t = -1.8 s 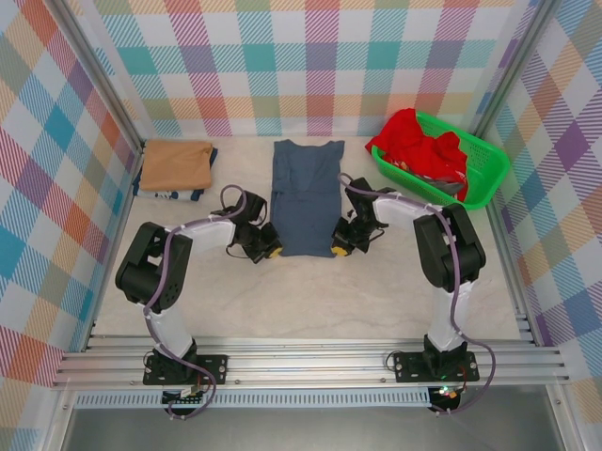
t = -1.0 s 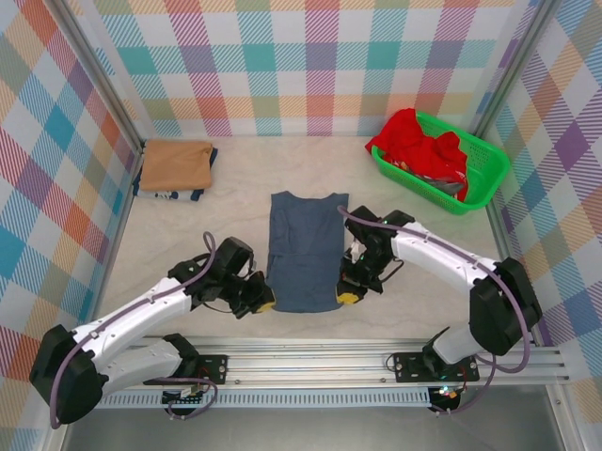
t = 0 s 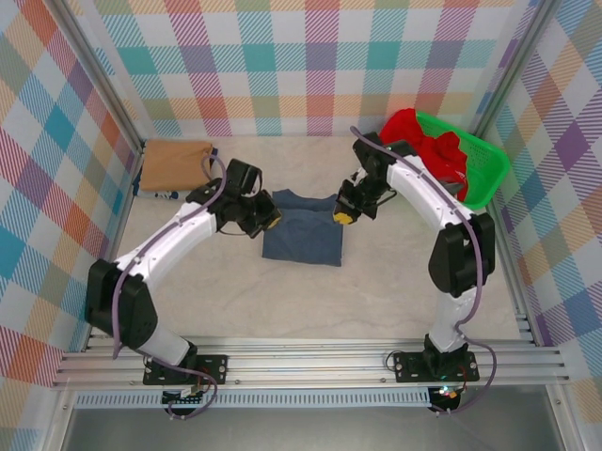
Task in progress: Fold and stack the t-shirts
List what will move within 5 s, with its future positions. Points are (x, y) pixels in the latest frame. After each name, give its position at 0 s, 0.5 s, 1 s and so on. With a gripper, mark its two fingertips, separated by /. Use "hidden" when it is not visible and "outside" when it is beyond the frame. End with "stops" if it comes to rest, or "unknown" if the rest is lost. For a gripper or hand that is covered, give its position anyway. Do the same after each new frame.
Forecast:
slate blue t-shirt: (304, 229) (305, 225) (306, 221) (307, 220) (307, 220) (307, 219) (307, 217) (304, 213) (297, 213) stops
robot's left gripper: (276, 218)/(276, 218) (282, 195)/(284, 194) (265, 196)/(279, 182) (272, 200)/(284, 192) (275, 191)/(287, 185) (285, 183)/(285, 183) (279, 185)/(279, 185) (269, 185)/(269, 185) (253, 191)/(254, 190) (244, 209)/(260, 196) (260, 213)/(266, 209)
robot's right gripper: (338, 220)/(338, 220) (341, 199)/(341, 199) (340, 189)/(353, 198) (347, 217)/(355, 222) (341, 198)/(350, 203) (344, 195)/(344, 195) (343, 190)/(343, 190) (337, 179)/(337, 179) (320, 182)/(326, 185) (330, 172)/(342, 179) (335, 191)/(347, 198)

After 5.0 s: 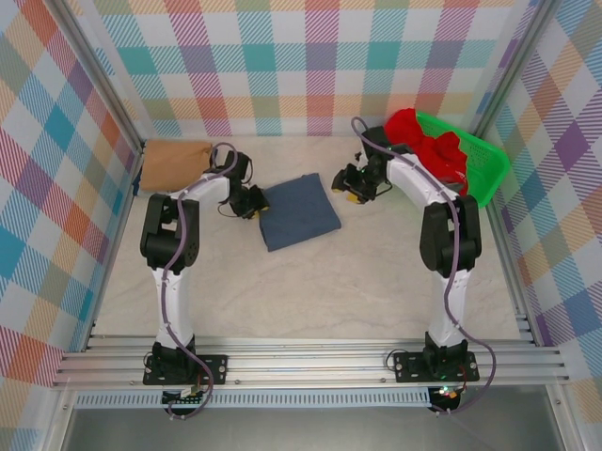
slate blue t-shirt: (296, 211) (289, 204) (246, 174) (214, 167) (190, 146) (183, 148) (178, 155) stops
robot's left gripper: (261, 213)/(266, 209) (260, 195)/(260, 195) (236, 139)/(236, 139) (203, 141)/(203, 141) (172, 118)/(172, 118) (133, 149)/(139, 147) (125, 167)/(138, 151) (144, 191)/(146, 175) (149, 186)/(150, 175) (142, 171)/(142, 171) (135, 168)/(135, 168)
robot's right gripper: (335, 191)/(347, 198) (336, 196)/(348, 203) (341, 200)/(352, 206) (342, 205)/(353, 211) (338, 213)/(350, 219) (339, 219)/(350, 225) (340, 226)/(351, 232) (338, 237)/(349, 243) stops

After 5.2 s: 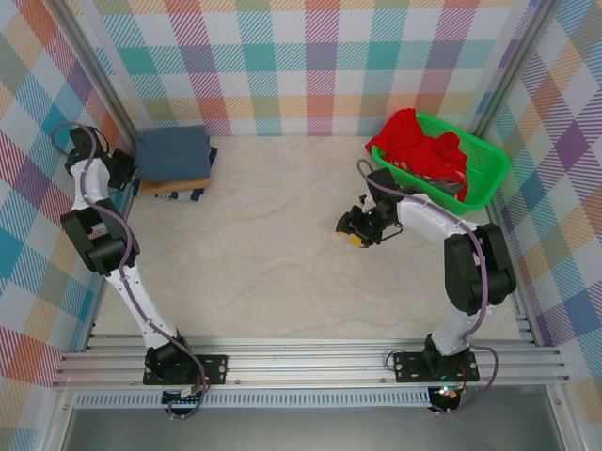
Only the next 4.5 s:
robot's left gripper: (133, 172)/(133, 172) (131, 177)/(134, 172) (141, 193)/(146, 174) (160, 185)/(160, 176) (153, 177)/(153, 176) (150, 180)/(150, 178) (143, 200)/(154, 173) (155, 218)/(181, 195) (170, 257)/(203, 247) (181, 232)/(213, 225)
robot's right gripper: (339, 234)/(349, 240) (339, 233)/(350, 240) (339, 233)/(350, 240) (341, 238)/(352, 245) (341, 238)/(352, 245) (341, 238)/(351, 245) (341, 237)/(353, 245) (376, 208)/(409, 218) (398, 226)/(432, 229) (400, 217)/(431, 218)

